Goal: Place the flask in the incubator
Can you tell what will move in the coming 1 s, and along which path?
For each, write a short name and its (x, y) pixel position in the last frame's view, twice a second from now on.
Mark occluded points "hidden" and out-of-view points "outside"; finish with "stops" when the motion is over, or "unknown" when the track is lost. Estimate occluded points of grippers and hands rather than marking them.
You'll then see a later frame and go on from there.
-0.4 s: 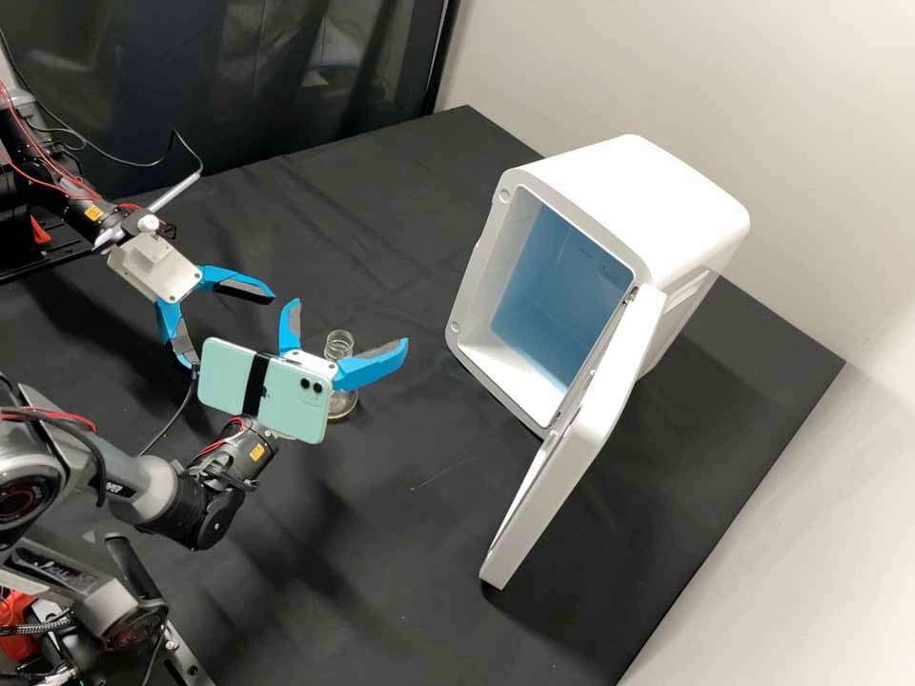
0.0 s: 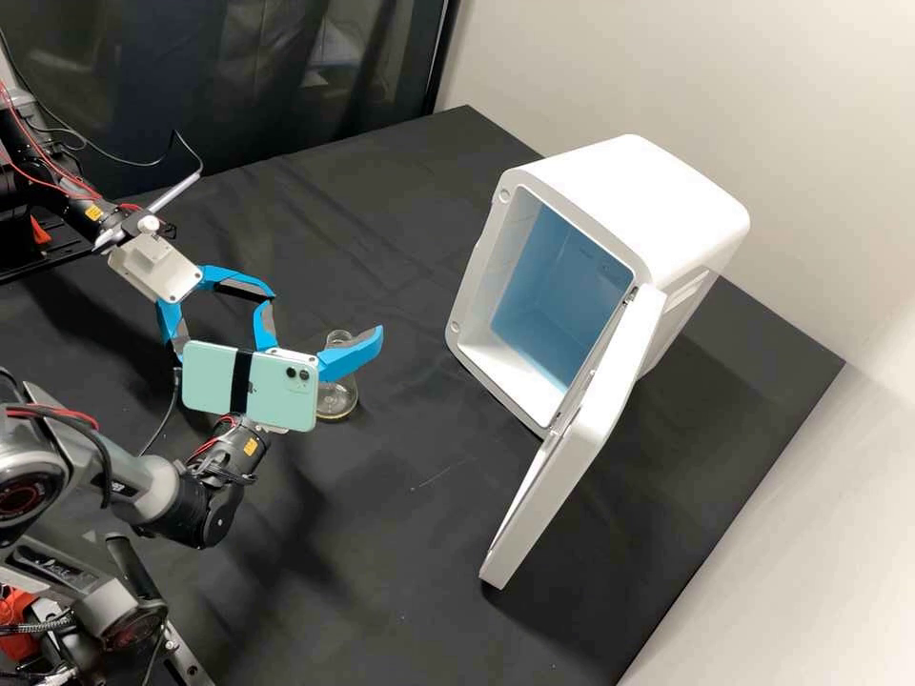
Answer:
robot's right gripper: (330, 352) (313, 360) (308, 370)

